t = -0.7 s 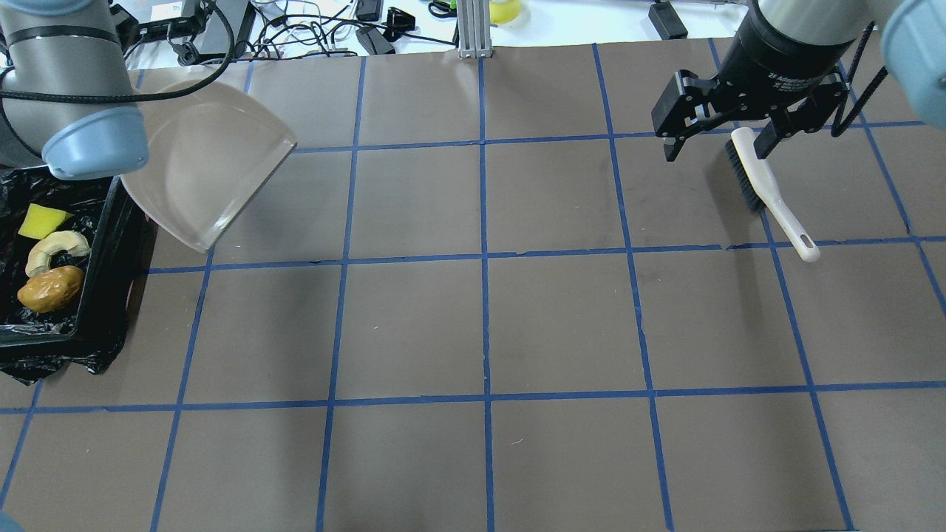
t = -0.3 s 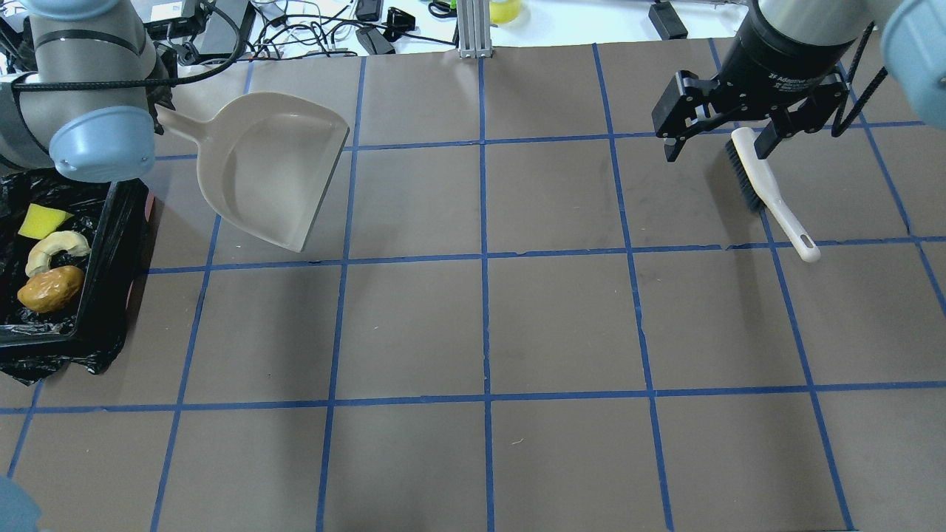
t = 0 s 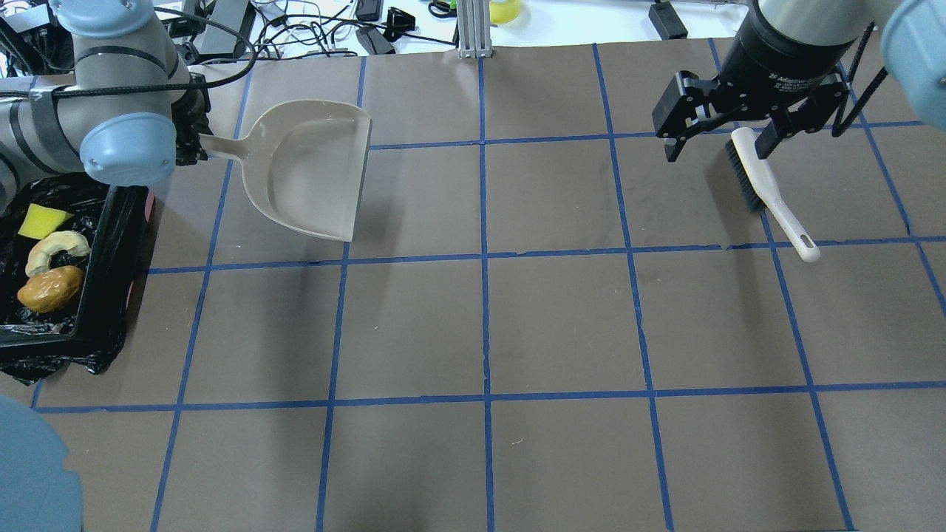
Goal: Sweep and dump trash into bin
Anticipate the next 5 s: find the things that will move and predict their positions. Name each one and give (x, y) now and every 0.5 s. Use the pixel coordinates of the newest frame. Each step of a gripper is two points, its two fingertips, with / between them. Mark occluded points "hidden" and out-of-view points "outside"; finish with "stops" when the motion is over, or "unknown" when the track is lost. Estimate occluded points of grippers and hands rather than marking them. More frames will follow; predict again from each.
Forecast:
beige dustpan: (296, 167) (313, 166) (321, 169) (326, 179) (328, 184) stops
robot's left gripper: (207, 161)/(212, 143) (231, 168)/(234, 151) (239, 177)/(242, 161) (244, 187)/(246, 172) (248, 193)/(250, 178) (248, 193)/(250, 178) (247, 194)/(250, 177) (244, 194)/(249, 161) (241, 163)/(251, 126) (211, 147)/(248, 114) (201, 149)/(262, 123)

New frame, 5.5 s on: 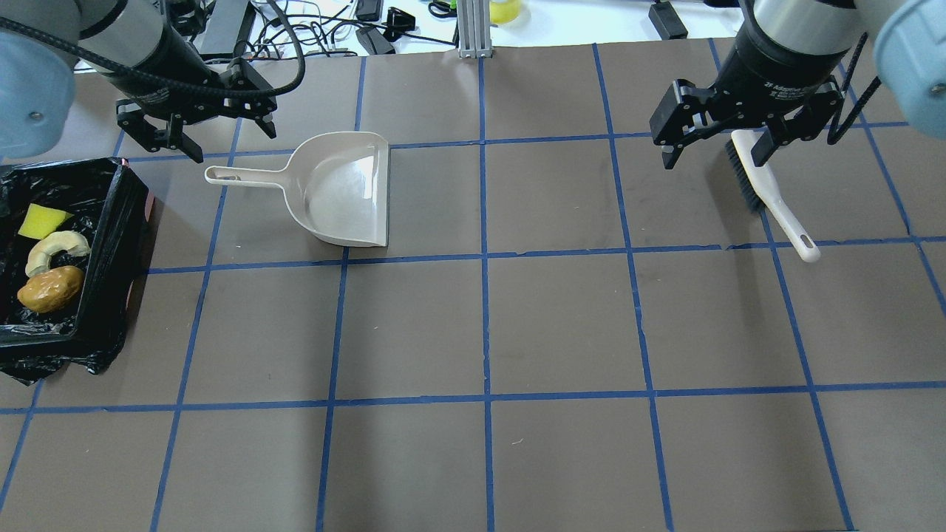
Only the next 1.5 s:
robot's left gripper: (206, 157)/(272, 135) (194, 172)/(265, 155) (181, 178)/(256, 168) (200, 185)/(275, 182)

